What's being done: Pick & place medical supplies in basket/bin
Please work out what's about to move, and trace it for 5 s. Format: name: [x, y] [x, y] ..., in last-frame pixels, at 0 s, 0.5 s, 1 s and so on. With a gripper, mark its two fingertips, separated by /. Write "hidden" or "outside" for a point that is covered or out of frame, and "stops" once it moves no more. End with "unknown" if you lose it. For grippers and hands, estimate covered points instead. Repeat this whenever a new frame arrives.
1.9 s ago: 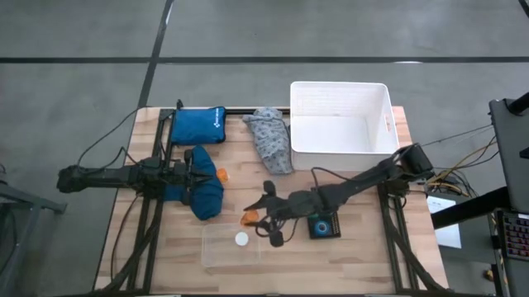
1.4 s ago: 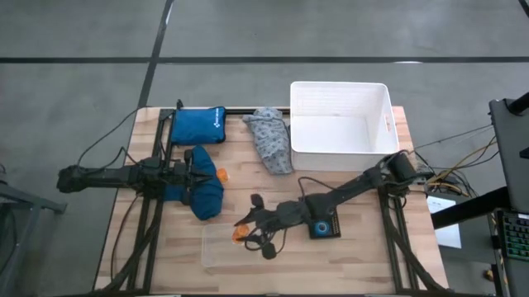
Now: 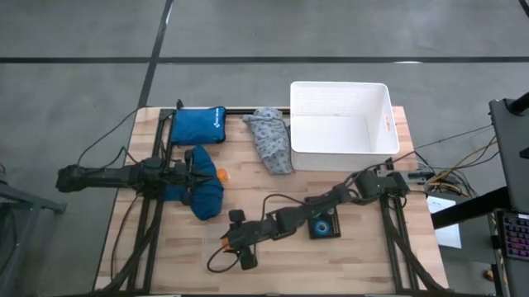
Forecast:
right gripper: [221, 238]/[224, 252] [221, 238]/[224, 252] [221, 238]/[224, 252] [220, 222]/[223, 240] [222, 193]/[225, 214] [225, 166]/[223, 184] [225, 157]/[220, 175] [223, 159]/[217, 177] [221, 161]/[215, 180] [220, 163]/[217, 182] [222, 166]/[220, 184]

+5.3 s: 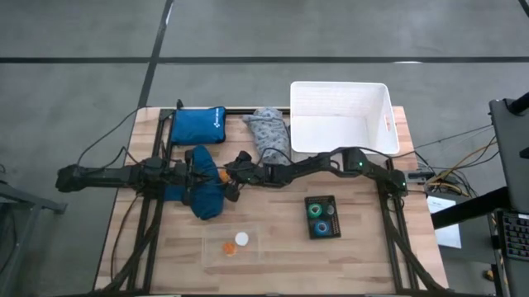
orange pill bottle: [225, 177] [224, 176] [223, 175] [225, 181] [237, 200] [236, 228] [230, 237] [222, 239] [219, 240] [220, 237] [225, 237]
right gripper: [222, 167]/[221, 184] [222, 169]/[220, 183] [220, 169]/[219, 183] [220, 174]/[220, 189] [231, 192]/[231, 206] [230, 221]/[234, 235] [223, 230]/[228, 243] [215, 234]/[220, 246] [211, 234]/[216, 247] [213, 231]/[217, 243] [218, 231]/[221, 243]

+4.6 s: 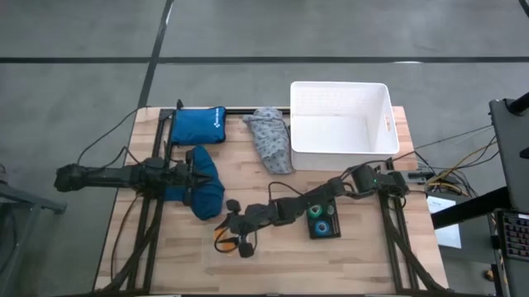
right gripper: [214, 230]/[217, 243] [219, 231]/[222, 243] [219, 231]/[222, 244] [219, 230]/[222, 245] [218, 230]/[222, 248] [218, 229]/[223, 246] [234, 207]/[236, 224] [249, 186]/[248, 202] [254, 187]/[253, 203] [258, 178]/[256, 193] [257, 143]/[253, 156]

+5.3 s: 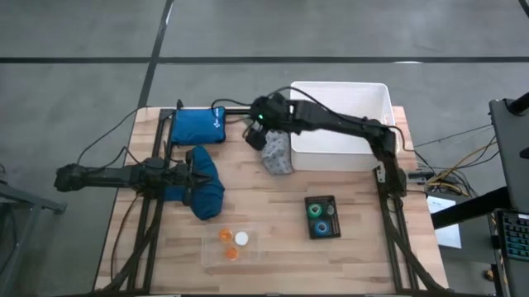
grey patterned cloth: [270, 139] [270, 139] [271, 140] [271, 140] [272, 140] [273, 140] [273, 140] [273, 140] [267, 141] [260, 141] [258, 126]
right gripper: [250, 121]/[247, 134] [250, 119]/[245, 136] [255, 123]/[248, 141] [260, 127]/[252, 146] [264, 130]/[256, 149] [266, 132]/[259, 149] [266, 135]/[261, 146] [264, 138]/[262, 144] [257, 139]/[256, 144] [251, 138]/[250, 143] [251, 123]/[249, 128]

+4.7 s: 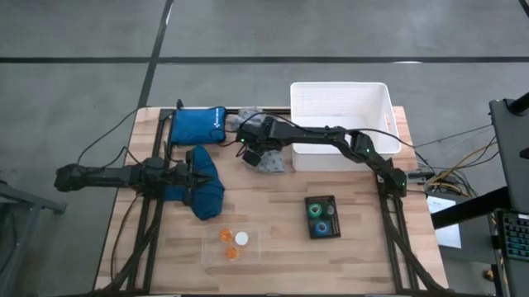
grey patterned cloth: [259, 140] [258, 116] [291, 93] [318, 80] [319, 84] [321, 88] [324, 103] [328, 114] [335, 120] [341, 127] [346, 132]
right gripper: [250, 138]/[248, 143] [252, 114]/[250, 119] [287, 89]/[286, 95] [316, 76]/[315, 82] [316, 81]/[314, 87] [317, 85]/[315, 91] [319, 96]/[317, 101] [322, 105]/[320, 109] [329, 110]/[326, 115] [335, 116]/[332, 121] [341, 121]/[338, 126]

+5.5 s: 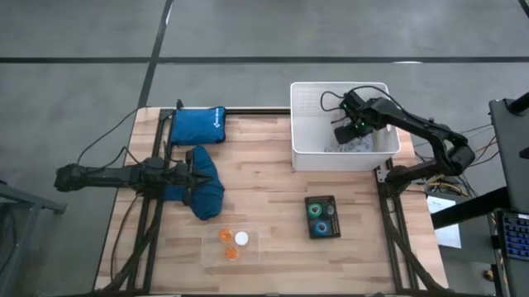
right gripper: [346, 126]/[344, 131] [344, 129]/[341, 134] [343, 129]/[340, 135] [343, 125]/[338, 136] [343, 119]/[333, 136] [340, 114]/[329, 133] [337, 108]/[326, 128] [336, 95]/[324, 113] [320, 100]/[308, 119] [302, 106]/[295, 128] [300, 106]/[294, 129]

